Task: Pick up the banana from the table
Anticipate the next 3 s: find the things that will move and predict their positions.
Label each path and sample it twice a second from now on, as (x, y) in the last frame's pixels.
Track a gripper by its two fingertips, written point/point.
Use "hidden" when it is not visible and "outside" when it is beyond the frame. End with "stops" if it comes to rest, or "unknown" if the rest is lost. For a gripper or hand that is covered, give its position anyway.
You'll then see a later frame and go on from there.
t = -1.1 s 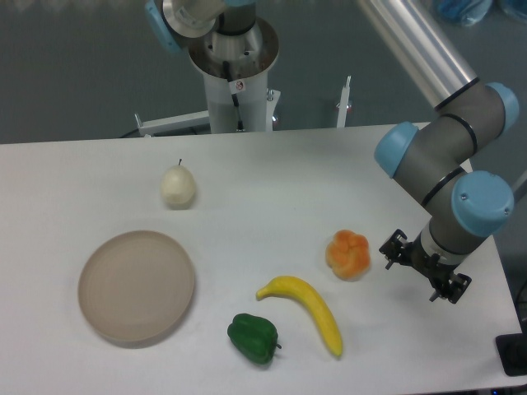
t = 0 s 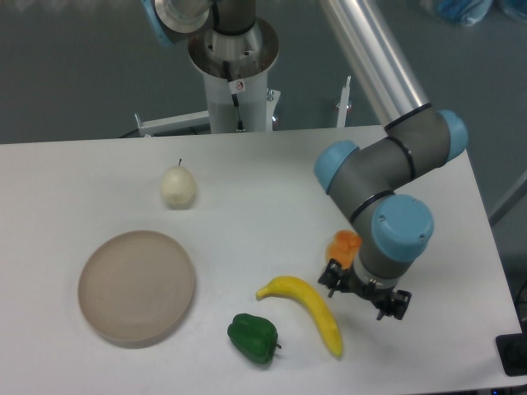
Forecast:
yellow banana: (310, 306) (314, 304) (318, 301) (324, 300) (345, 297) (392, 276) (422, 255)
gripper: (374, 314)/(330, 294) (365, 331)/(318, 322) (352, 335)/(307, 325) (337, 331)/(324, 328) (357, 337)/(342, 334) (400, 310)/(390, 305) (426, 292)/(417, 286)

